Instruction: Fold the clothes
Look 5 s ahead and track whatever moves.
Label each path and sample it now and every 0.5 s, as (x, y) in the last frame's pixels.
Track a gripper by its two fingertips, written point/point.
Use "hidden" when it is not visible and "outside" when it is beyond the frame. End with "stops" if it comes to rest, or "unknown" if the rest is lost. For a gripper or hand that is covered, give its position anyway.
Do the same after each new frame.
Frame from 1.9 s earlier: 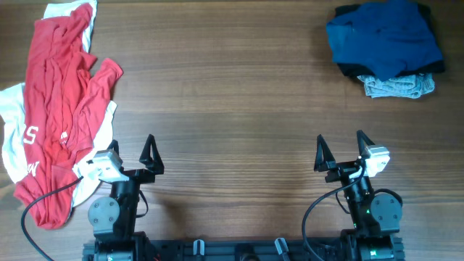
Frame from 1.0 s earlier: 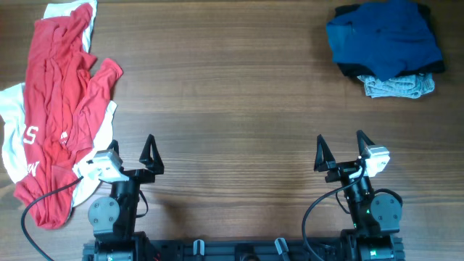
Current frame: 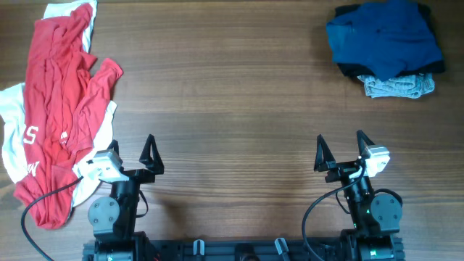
red t-shirt: (61, 112) (61, 112) (61, 112) (61, 112) (61, 112) (61, 112) (61, 112) (62, 95) (86, 70) (139, 60) (174, 80)
robot's left gripper: (116, 141)/(150, 136) (115, 139)/(149, 135) (106, 123)/(144, 115) (110, 95)/(146, 82) (88, 77)/(116, 58) (82, 76)/(111, 62) (96, 81)/(107, 76) (96, 72)/(96, 72) (88, 6)/(88, 6) outside outside
robot's right gripper: (321, 137)/(356, 132) (320, 137)/(356, 130) (316, 93)/(353, 84) (292, 54)/(320, 56) (288, 61)/(315, 64) (275, 72)/(302, 75) (275, 72)/(302, 75) (276, 72)/(302, 75) (277, 70)/(299, 73) (285, 75)/(310, 74) (233, 83)/(257, 66)

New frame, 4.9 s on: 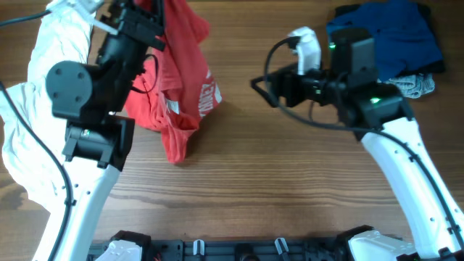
red t-shirt: (173, 78) (180, 86) (187, 87) (192, 84) (214, 92) (261, 125) (257, 128) (257, 128) (257, 129) (220, 114) (230, 132)
robot's left gripper: outside outside outside outside outside (151, 29)/(152, 29) (187, 53)/(205, 52) (186, 82)/(202, 80) (194, 81)/(194, 81) (118, 33)/(118, 33) (43, 69)/(43, 69)
robot's right gripper: (249, 83)/(273, 70) (200, 83)/(225, 66) (177, 80)/(197, 68) (200, 74)/(200, 74) (299, 57)/(300, 57) (317, 80)/(317, 80) (305, 80)/(305, 80) (305, 79)/(305, 79) (305, 78)/(305, 78) (314, 67)/(314, 67) (398, 81)/(398, 81)

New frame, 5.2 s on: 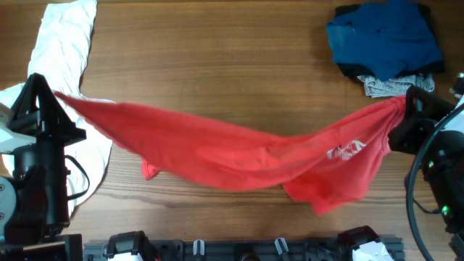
red t-shirt: (252, 151) (280, 163) (270, 169) (270, 169) (270, 169) (271, 163) (271, 138) (262, 136) (259, 136) (256, 135) (254, 134)
robot's left gripper: (36, 74)/(36, 74) (89, 50)/(89, 50) (161, 124)/(171, 121) (208, 186)/(214, 186) (225, 197)/(240, 199) (221, 196)/(237, 198) (187, 129)/(203, 124) (159, 102)/(176, 98) (146, 107)/(159, 97) (148, 115)/(161, 106) (147, 110)/(147, 109)
robot's right gripper: (409, 87)/(409, 87) (349, 45)/(350, 45) (357, 48)/(358, 49) (348, 52)/(353, 53) (346, 57)/(353, 58) (343, 56)/(356, 59) (340, 56)/(356, 59) (340, 55)/(356, 58) (333, 56)/(350, 59) stops

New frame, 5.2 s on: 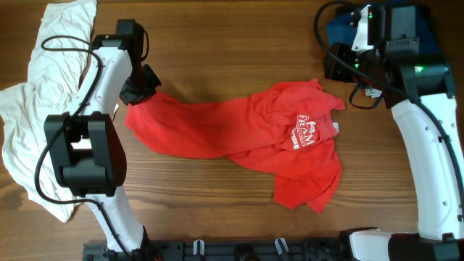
red t-shirt: (254, 133) (254, 133) (254, 133) (254, 133) (254, 133) (234, 122) (215, 114) (206, 115) (207, 115) (216, 114) (224, 135)
robot's left gripper: (143, 101)/(147, 98) (145, 99)/(145, 99) (143, 96)/(144, 96) (142, 103)/(150, 99) (151, 107)/(151, 107) (137, 64)/(137, 64) (119, 40)/(120, 40) (121, 38)/(121, 38) (120, 41)/(120, 41) (114, 53)/(115, 53) (117, 39)/(117, 39)
robot's right gripper: (325, 60)/(346, 64) (306, 88)/(326, 91) (303, 85)/(325, 89) (302, 83)/(326, 87) (302, 82)/(326, 86) (304, 83)/(325, 86) (284, 122)/(306, 122) (252, 170)/(272, 171) (269, 175)/(269, 176) (313, 143)/(314, 143) (318, 133)/(318, 133)

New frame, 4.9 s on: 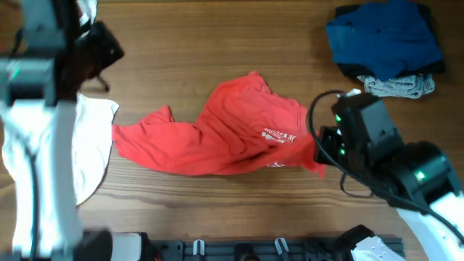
red t-shirt: (223, 135) (228, 133) (228, 133) (227, 129) (223, 108) (216, 72) (214, 75) (214, 75) (214, 78) (213, 90) (214, 99)
robot's left gripper: (104, 47)/(104, 47) (145, 87)/(154, 85) (189, 118)/(213, 125) (206, 123)/(209, 124) (195, 33)/(196, 33) outside (188, 99)/(217, 102) (196, 106)/(221, 108) (207, 111)/(207, 111) (179, 96)/(179, 96) (152, 106)/(152, 106)
robot's right gripper: (323, 140)/(324, 140) (308, 107)/(309, 107) (308, 103)/(308, 103) stops

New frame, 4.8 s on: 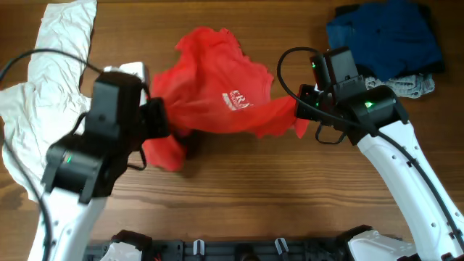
robot's left gripper: (156, 107)/(156, 107) (155, 113)/(155, 113) (156, 90)/(156, 90) (147, 103)/(182, 98) (170, 122)/(196, 120) (167, 135)/(167, 135) (119, 117)/(148, 108) (168, 130)/(185, 130) (170, 142)/(181, 144) (155, 135)/(166, 135) (158, 132)/(163, 132)
robot's right gripper: (306, 103)/(307, 103) (316, 118)/(317, 118) (322, 101)/(323, 101) (311, 93)/(312, 93) (309, 94)/(309, 94) stops

